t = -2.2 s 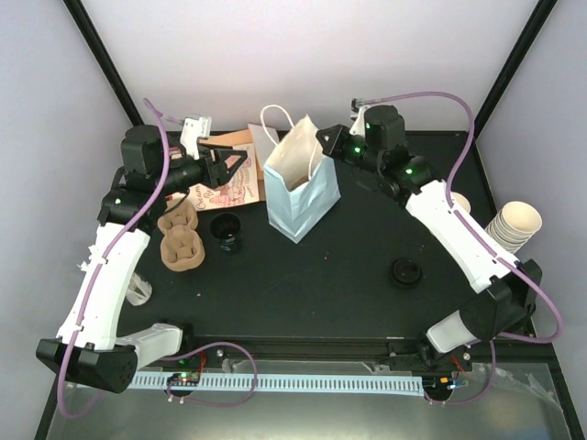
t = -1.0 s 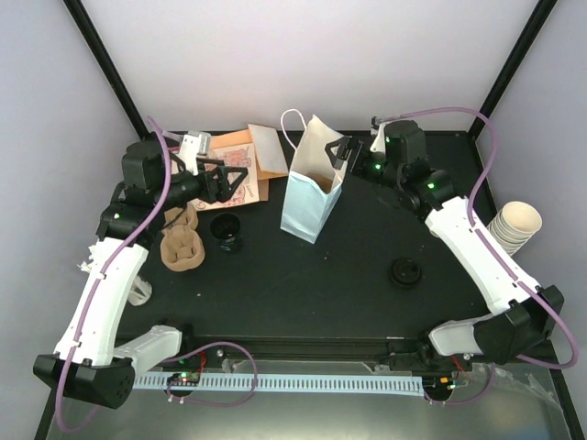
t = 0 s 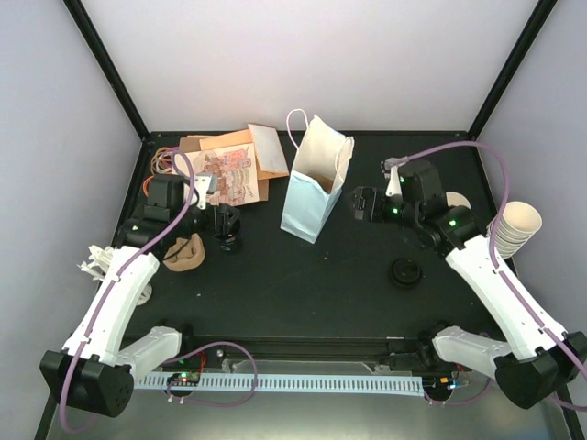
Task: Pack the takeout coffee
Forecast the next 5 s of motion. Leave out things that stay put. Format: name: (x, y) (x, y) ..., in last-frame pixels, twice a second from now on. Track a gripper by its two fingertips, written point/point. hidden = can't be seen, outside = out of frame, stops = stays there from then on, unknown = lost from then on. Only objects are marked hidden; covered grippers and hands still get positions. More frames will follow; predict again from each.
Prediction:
white paper cup: (449, 214) (449, 214) (449, 214) (447, 217) (446, 220) (446, 223) (448, 224) (442, 220) (440, 216) (439, 220) (435, 224)
right gripper: (352, 194)/(354, 214) (377, 202)/(375, 222) (408, 193)/(403, 208) (424, 205)/(431, 215) (430, 213)/(444, 222) (430, 213)/(445, 221) (433, 214)/(447, 222) (426, 211)/(438, 220) (423, 207)/(433, 216) (420, 209)/(430, 218) (417, 213)/(426, 221)

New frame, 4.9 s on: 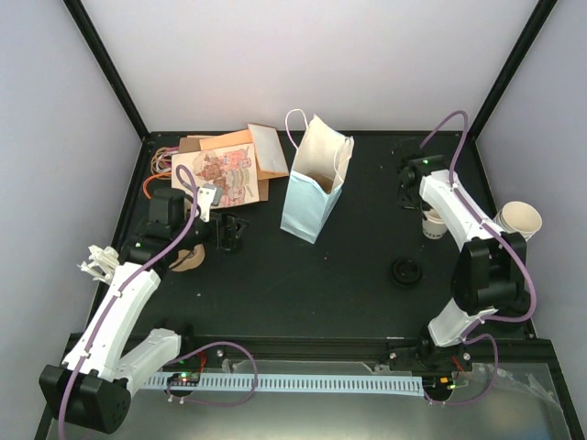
white paper cup: (436, 223) (430, 229) (429, 230) (426, 229) (422, 226) (417, 224) (400, 232) (368, 255) (348, 272) (341, 278) (343, 278)
left gripper: (249, 221)/(242, 232) (249, 221)/(242, 232) (249, 221)/(242, 232) (254, 225)/(248, 235) (265, 230)/(258, 239) (275, 234)/(268, 243) (317, 257)/(312, 265) (334, 258)/(329, 266) (331, 257)/(328, 266) (330, 259)/(328, 269) (332, 260)/(330, 271)
right gripper: (417, 212)/(427, 220) (415, 218)/(425, 226) (413, 221)/(423, 229) (414, 221)/(423, 229) (416, 222)/(426, 230) (419, 223)/(429, 230) (408, 230)/(417, 236) (366, 252)/(377, 257) (343, 270)/(355, 273) (336, 279)/(349, 280) (336, 281)/(349, 280)

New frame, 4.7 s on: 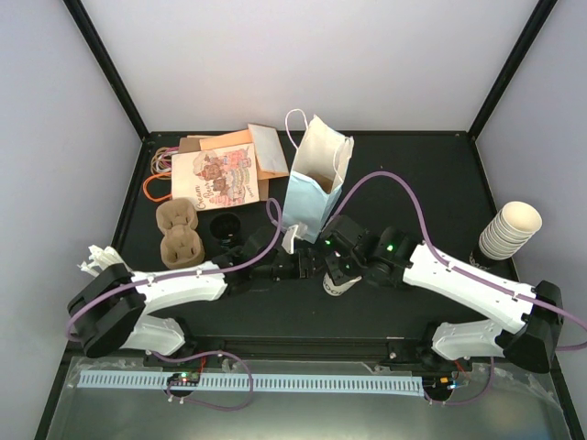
white paper cup: (341, 278) (344, 279) (346, 281) (346, 279) (347, 274) (352, 273) stops
left gripper: (331, 259)/(329, 270) (333, 260)/(331, 272) (334, 262)/(332, 274) (333, 265)/(331, 276) (329, 265)/(327, 275) (313, 256)/(311, 267) (291, 246)/(288, 257) (264, 234)/(260, 247) (245, 227)/(241, 240) stops
right gripper: (336, 280)/(349, 280) (336, 283)/(350, 281) (337, 286)/(351, 283) (336, 284)/(350, 280) (336, 277)/(350, 272) (342, 272)/(356, 266) (331, 277)/(344, 271) (305, 290)/(317, 283) (289, 299)/(300, 291) (289, 301)/(299, 294) (319, 294)/(331, 287)

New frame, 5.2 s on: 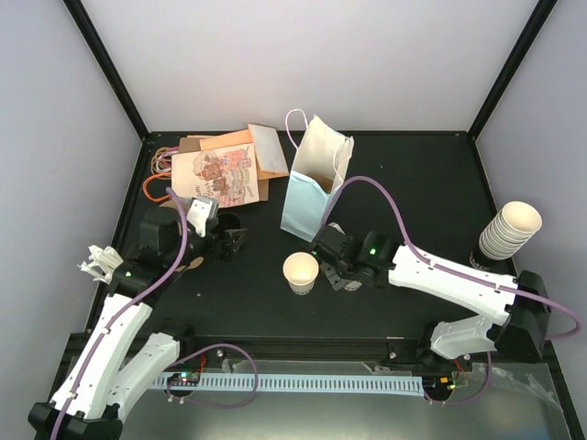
white paper cup: (353, 270) (353, 270) (360, 265) (383, 248) (405, 231) (431, 220) (446, 219) (450, 221) (454, 222) (456, 220) (459, 218)
right gripper: (336, 291)/(348, 284) (336, 293)/(348, 287) (345, 286)/(357, 282) (371, 262)/(383, 263) (397, 238)/(409, 244) (418, 218)/(430, 226) (431, 208)/(442, 216) (434, 206)/(446, 215) (437, 205)/(449, 214) (440, 204)/(452, 212) (403, 184)/(412, 195)

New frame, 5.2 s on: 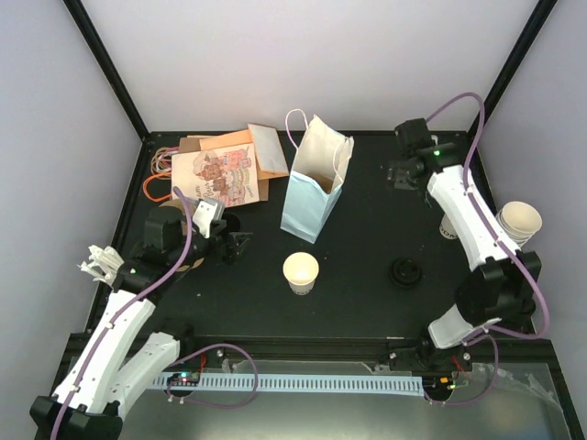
black cup lid: (405, 271) (405, 271) (405, 271) (405, 271) (405, 271) (405, 272) (404, 271) (398, 266) (381, 259) (365, 251) (344, 259)
right gripper: (389, 176)/(396, 188) (378, 240)/(389, 250) (383, 263)/(412, 275) (388, 266)/(416, 278) (390, 268)/(418, 278) (390, 269)/(418, 278) (390, 267)/(418, 276) (385, 260)/(410, 272) (369, 251)/(386, 267) (353, 242)/(363, 263) (332, 252)/(342, 273)

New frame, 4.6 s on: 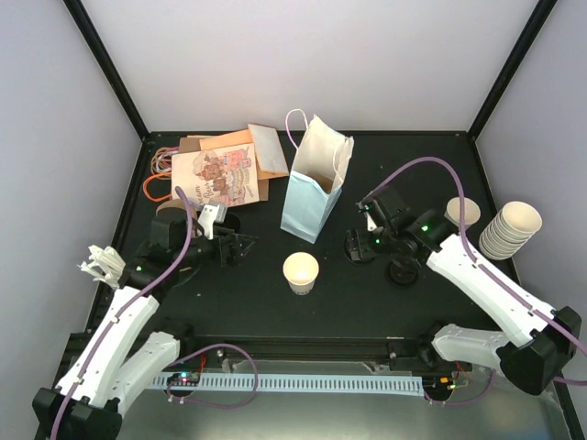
black cup lid: (360, 249) (338, 263) (313, 266) (302, 269) (301, 269) (301, 270) (300, 270) stops
left gripper: (258, 237)/(252, 247) (254, 238)/(249, 247) (265, 244)/(259, 253) (267, 247)/(262, 255) (269, 250)/(264, 258) (272, 253)/(266, 261) (273, 255)/(268, 263) (274, 257)/(269, 265) (275, 259)/(271, 266) (278, 259)/(274, 268) (281, 260)/(277, 269)
right gripper: (349, 240)/(357, 261) (326, 256)/(337, 277) (299, 262)/(314, 281) (287, 265)/(305, 283) (285, 264)/(305, 282) (285, 264)/(304, 282) (284, 264)/(303, 282) (282, 265)/(302, 282) (282, 266)/(302, 283) stops

